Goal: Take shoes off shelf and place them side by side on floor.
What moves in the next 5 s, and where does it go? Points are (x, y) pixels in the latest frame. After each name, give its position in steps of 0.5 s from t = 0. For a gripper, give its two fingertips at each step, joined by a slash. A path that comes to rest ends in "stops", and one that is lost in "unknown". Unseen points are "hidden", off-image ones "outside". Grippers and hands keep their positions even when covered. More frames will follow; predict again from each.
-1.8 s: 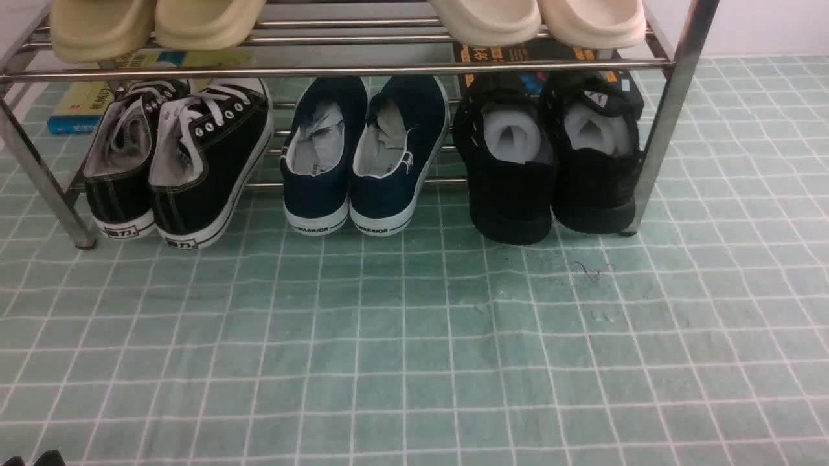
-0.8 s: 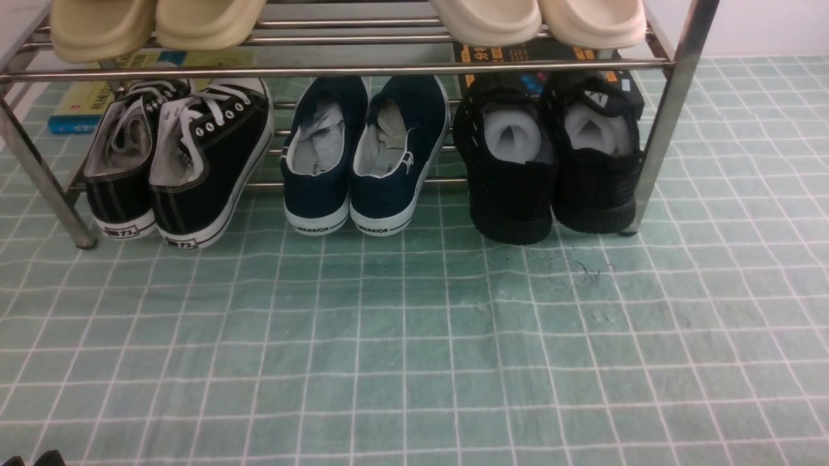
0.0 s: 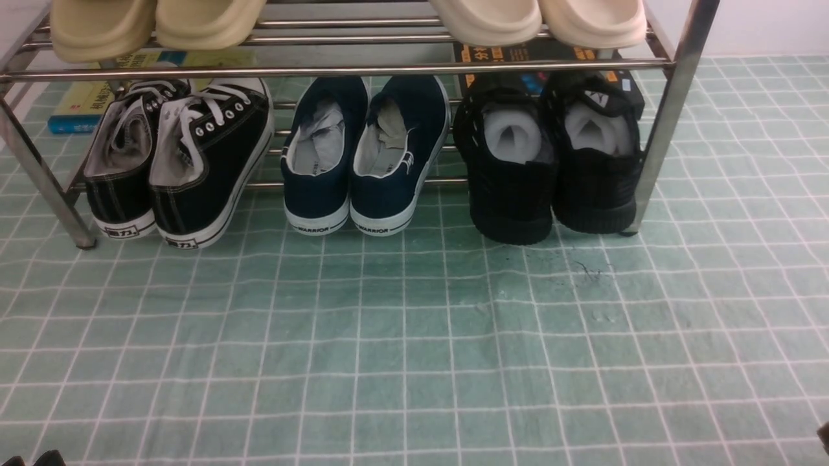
black knit sneaker: (506, 158) (506, 158) (506, 158) (506, 158) (506, 158) (506, 159) (507, 174) (511, 237) (515, 299) (502, 325) (493, 316)
robot's right gripper: (827, 437)/outside outside (682, 384)/(683, 384) (532, 257)/(543, 255) (474, 156)/(509, 142) (459, 172)/(488, 159) (478, 177)/(479, 176) (500, 196)/(502, 196) (530, 293)/(532, 292) (458, 330)/(460, 328) (476, 301)/(479, 299)

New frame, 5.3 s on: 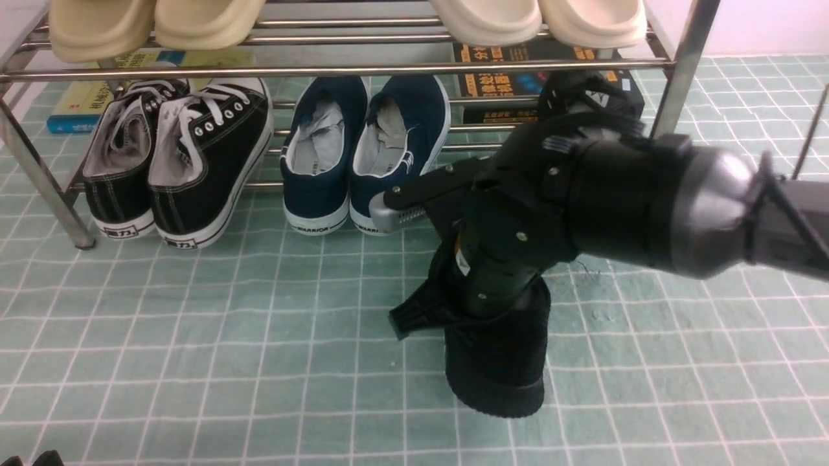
black knit sneaker: (491, 313) (477, 329) stops
black knit sneaker with white tongue label: (592, 151) (592, 151) (592, 151) (592, 151) (602, 155) (626, 165) (654, 249) (659, 304) (626, 291) (598, 299) (578, 316)
robot's right gripper: (458, 320)/(462, 318) (425, 349)/(457, 340) (484, 244)/(503, 234) (556, 129)/(570, 126) (545, 169)/(576, 158) (593, 180)/(595, 179) (672, 283)/(675, 283) (627, 303)/(630, 302) (597, 289)/(600, 288) (568, 306)/(572, 305) (553, 355)/(584, 344)

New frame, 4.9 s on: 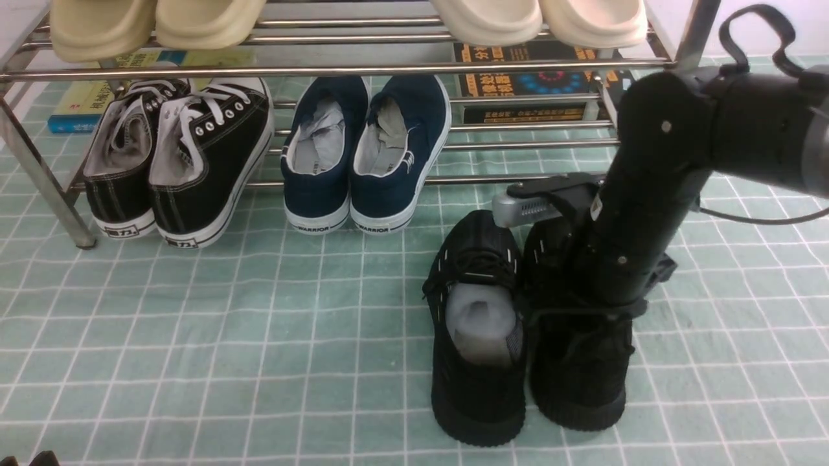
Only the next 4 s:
robot's right gripper: (549, 354)/(573, 347) (609, 312)/(631, 302) (804, 402)/(814, 394) (762, 363)/(771, 357) (768, 356)/(768, 356) (768, 356)/(768, 355) outside outside outside

